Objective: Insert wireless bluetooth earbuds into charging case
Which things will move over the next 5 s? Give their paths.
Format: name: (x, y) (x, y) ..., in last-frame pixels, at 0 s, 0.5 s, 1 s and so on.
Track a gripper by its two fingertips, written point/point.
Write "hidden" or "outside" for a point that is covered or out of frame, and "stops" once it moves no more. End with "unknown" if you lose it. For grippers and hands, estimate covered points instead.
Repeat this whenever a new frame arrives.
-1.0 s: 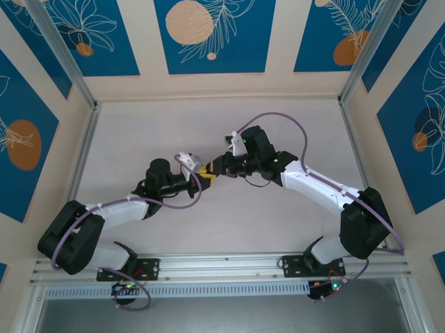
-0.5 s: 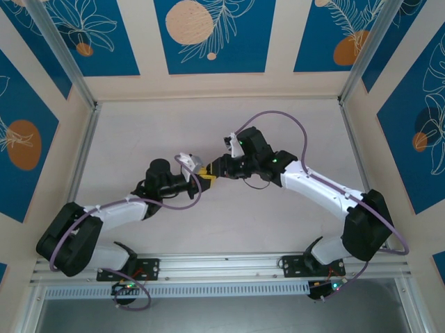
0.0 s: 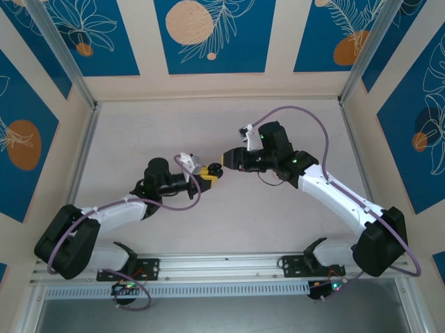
black round charging case: (215, 170) (218, 172) (218, 173) (220, 170) (237, 169) (254, 168) (261, 170) (262, 172) (263, 175) stops
robot's left gripper: (215, 172)/(217, 177) (218, 174)/(219, 179) (218, 172)/(220, 177) (220, 171)/(222, 174) (241, 163)/(243, 164) (257, 171)/(260, 170) (265, 179)/(269, 177) (262, 180)/(271, 177) (241, 175)/(253, 174) (158, 144)/(184, 146) (126, 163)/(153, 165)
robot's right gripper: (225, 155)/(231, 157) (222, 157)/(230, 160) (216, 159)/(220, 160) (239, 153)/(244, 155) (279, 155)/(284, 161) (287, 164)/(292, 170) (287, 166)/(292, 172) (288, 167)/(293, 173) (289, 167)/(294, 173) (290, 156)/(304, 165) (294, 150)/(315, 157)

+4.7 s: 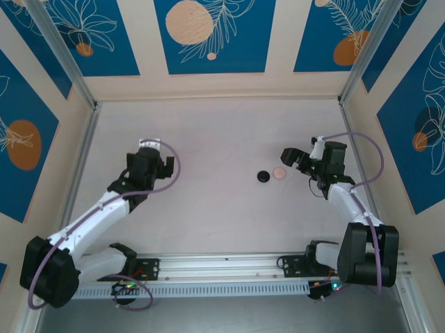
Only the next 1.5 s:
robot's left gripper: (138, 154)/(165, 156) (125, 165)/(151, 165) (124, 157)/(148, 156) (130, 158)/(154, 159)

